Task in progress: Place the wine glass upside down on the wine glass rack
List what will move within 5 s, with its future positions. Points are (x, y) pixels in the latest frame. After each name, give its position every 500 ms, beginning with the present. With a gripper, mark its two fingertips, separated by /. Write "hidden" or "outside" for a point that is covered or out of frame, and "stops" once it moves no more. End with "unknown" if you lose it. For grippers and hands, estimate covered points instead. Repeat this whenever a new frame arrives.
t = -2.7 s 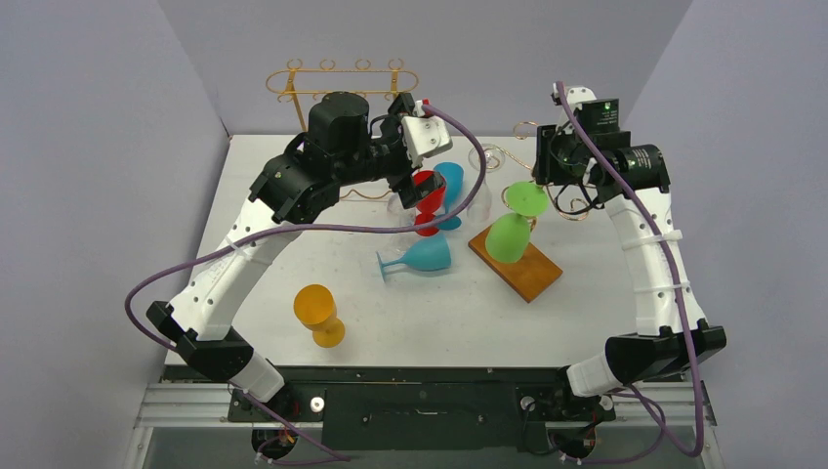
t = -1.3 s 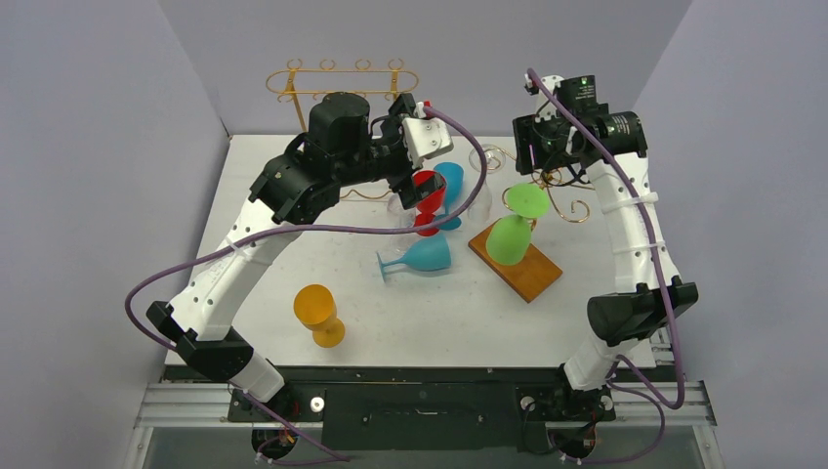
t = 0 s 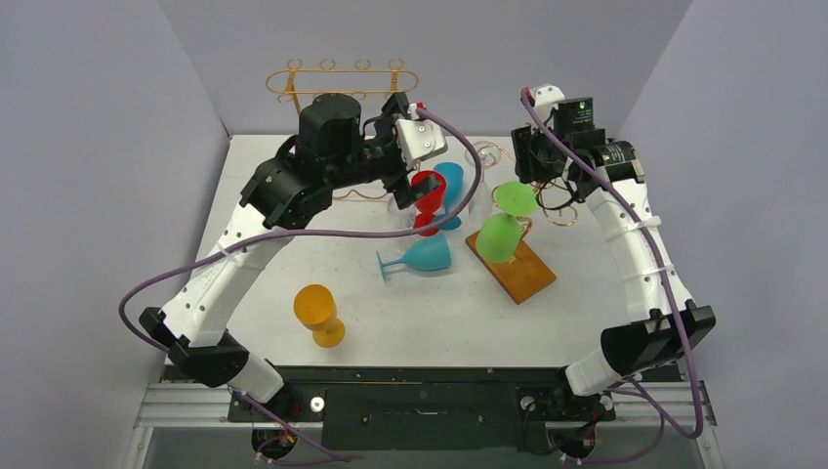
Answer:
green wine glass: (505, 225) (500, 217) (500, 201) (496, 185) (494, 174) (490, 175) stops
gold glass rack with wooden base: (523, 225) (522, 223) (528, 215) (526, 203) (524, 194) stops
clear slender wine glass: (479, 188) (481, 179) (493, 161) (498, 145) (499, 133) (495, 135) stops
robot's left gripper: (422, 131)/(441, 181) (421, 132)/(439, 183) (421, 132)/(439, 183) (421, 131)/(439, 182) (420, 135)/(438, 186) (405, 154)/(426, 200) (399, 153)/(422, 197) (310, 133)/(348, 153) (269, 203)/(308, 212) (269, 213)/(307, 224) (264, 213)/(304, 224)
robot's right gripper: (518, 171)/(540, 164) (521, 166)/(543, 161) (531, 156)/(555, 155) (533, 142)/(556, 145) (533, 133)/(555, 136) (521, 128)/(552, 133) (523, 96)/(563, 104) (450, 151)/(495, 141) (426, 276)/(454, 260) (393, 208)/(413, 200) (372, 215)/(390, 206)

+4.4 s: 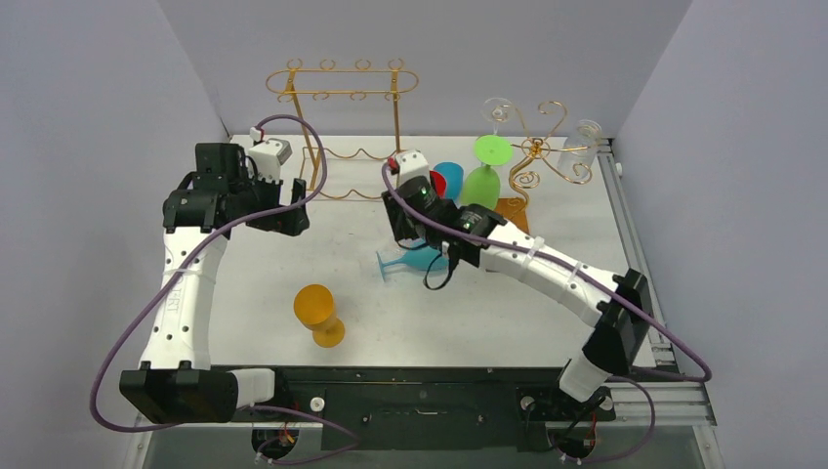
clear round wine glass: hidden (401, 217) (400, 224) (398, 234) (395, 239) (392, 244) (371, 223) (349, 201) (349, 211) (347, 215) (339, 250)
robot's left gripper: (269, 214)/(308, 224) (264, 213)/(304, 224) (262, 213)/(303, 223) (263, 213)/(303, 224) (263, 213)/(303, 224) (265, 215)/(304, 226) (281, 222)/(317, 236) (302, 214)/(332, 231) (319, 224)/(331, 232) (324, 221)/(326, 222) (302, 207)/(304, 211)
robot's right gripper: (396, 221)/(416, 212) (371, 211)/(389, 202) (374, 219)/(390, 211) (376, 219)/(391, 209) (380, 212)/(395, 202) (380, 221)/(384, 218) (362, 192)/(367, 189) (347, 210)/(351, 207) (351, 217)/(356, 213) (351, 222)/(356, 218) (390, 239)/(413, 218)

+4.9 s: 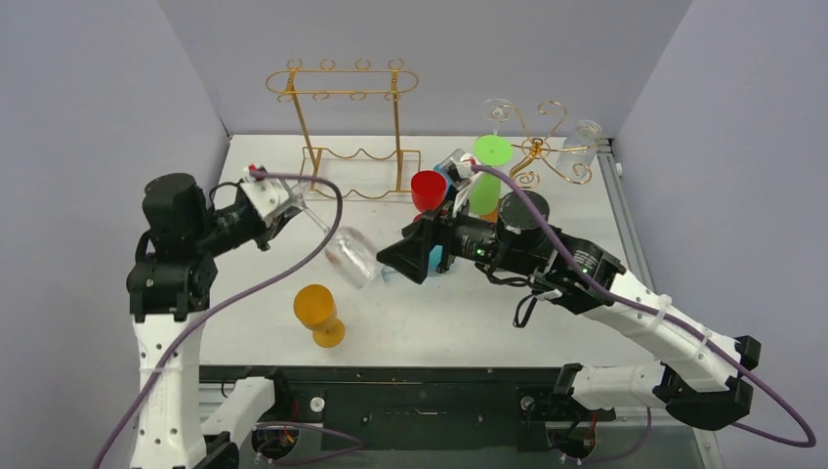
clear round wine glass: (342, 246) (326, 267) (325, 257) (327, 249) (388, 240) (452, 234) (508, 232) (532, 215) (538, 202) (532, 193) (522, 191)
robot's left gripper: (301, 202)/(303, 206) (309, 210)/(311, 214) (307, 200)/(309, 203) (305, 196)/(307, 200) (283, 170)/(320, 222) (272, 180)/(315, 218) (281, 197)/(320, 229) stops
robot's right gripper: (378, 253)/(400, 230) (350, 278)/(366, 251) (334, 303)/(346, 268) (316, 296)/(329, 264) (374, 268)/(394, 240) (442, 265)/(469, 244) (485, 257)/(516, 245) (508, 235)/(539, 231) (518, 223)/(549, 221) (508, 216)/(537, 214) (495, 210)/(523, 207)

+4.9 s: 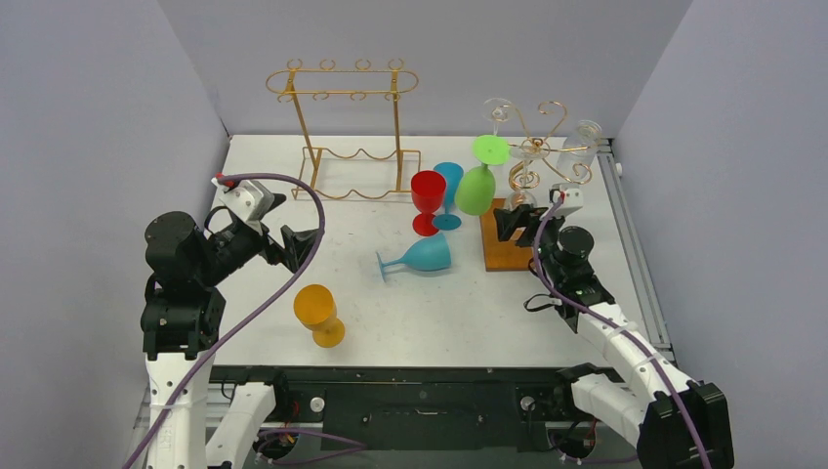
clear round wine glass: (523, 189) (515, 203) stops
robot's left gripper: (287, 196)/(324, 227) (287, 197)/(324, 228) (289, 199)/(325, 231) (290, 199)/(325, 231) (291, 198)/(326, 229) (294, 206)/(328, 235) (296, 214)/(328, 243) (297, 218)/(328, 247) (301, 233)/(328, 259) (303, 232)/(330, 258) (302, 227)/(330, 254)
robot's right gripper: (497, 210)/(524, 207) (487, 222)/(514, 216) (494, 225)/(521, 220) (493, 227)/(523, 225) (495, 239)/(526, 237) (443, 273)/(472, 264) (429, 265)/(458, 258) (414, 267)/(430, 262) (417, 262)/(437, 255) (444, 222)/(464, 208) (517, 112)/(545, 104)

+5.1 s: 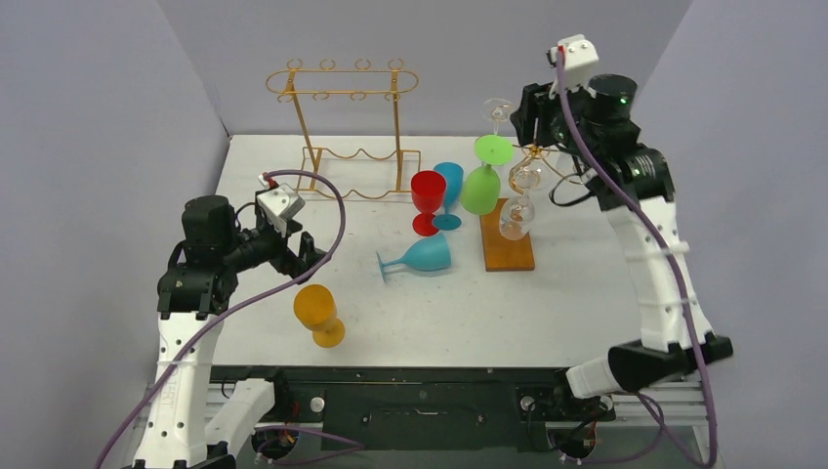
green wine glass: (485, 178) (485, 178) (485, 178) (483, 175) (483, 169) (494, 161) (503, 155) stops
gold glass rack with wooden base: (524, 194) (524, 194) (524, 194) (522, 194) (523, 193) (535, 192) (542, 192) stops
clear slender wine glass: (493, 136) (493, 136) (493, 136) (493, 135) (499, 133) (524, 129) (541, 127) hidden (541, 127) stops
clear textured goblet: hidden (580, 148) hidden hidden hidden hidden hidden (605, 171) stops
robot's left gripper: (303, 227)/(331, 254) (304, 222)/(332, 251) (305, 219)/(333, 249) (307, 220)/(335, 249) (312, 221)/(339, 251) (312, 221)/(339, 251) (309, 220)/(338, 251) (301, 213)/(334, 237) (291, 217)/(326, 237) (291, 221)/(326, 242) (294, 229)/(328, 251)
robot's right gripper: (514, 116)/(539, 108) (529, 136)/(550, 129) (526, 148)/(545, 141) (528, 147)/(539, 143) (532, 144)/(538, 142) (554, 142)/(561, 141) (548, 127)/(567, 128) (451, 175)/(482, 163) (420, 262)/(449, 253) (419, 251)/(446, 246) (419, 266)/(436, 265)

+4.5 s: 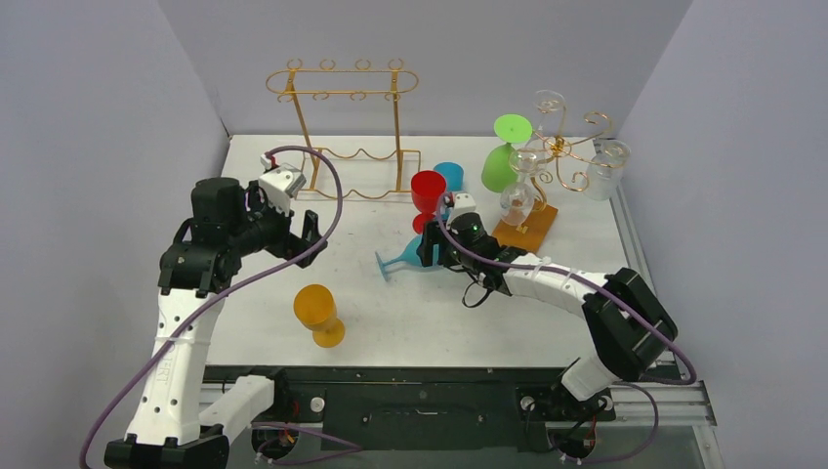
blue wine glass: (418, 255) (418, 254) (418, 253) (420, 257) (420, 258) (418, 255) (412, 247) (406, 239) (397, 236) (379, 244) (365, 253)
robot's left gripper: (291, 221)/(326, 242) (294, 229)/(328, 251) (299, 235)/(331, 258) (304, 241)/(335, 265) (305, 240)/(335, 265) (304, 241)/(335, 267) (306, 242)/(335, 267) (317, 244)/(344, 266) (327, 224)/(352, 247) (342, 226)/(344, 228) (325, 207)/(326, 209)
robot's right gripper: (419, 251)/(446, 246) (419, 266)/(437, 265) (414, 261)/(420, 261) (431, 247)/(449, 247) (439, 253)/(462, 252) (423, 264)/(438, 263) (418, 266)/(421, 266) (418, 247)/(420, 246) (409, 254)/(410, 252) (392, 262)/(396, 259) (419, 273)/(440, 249)

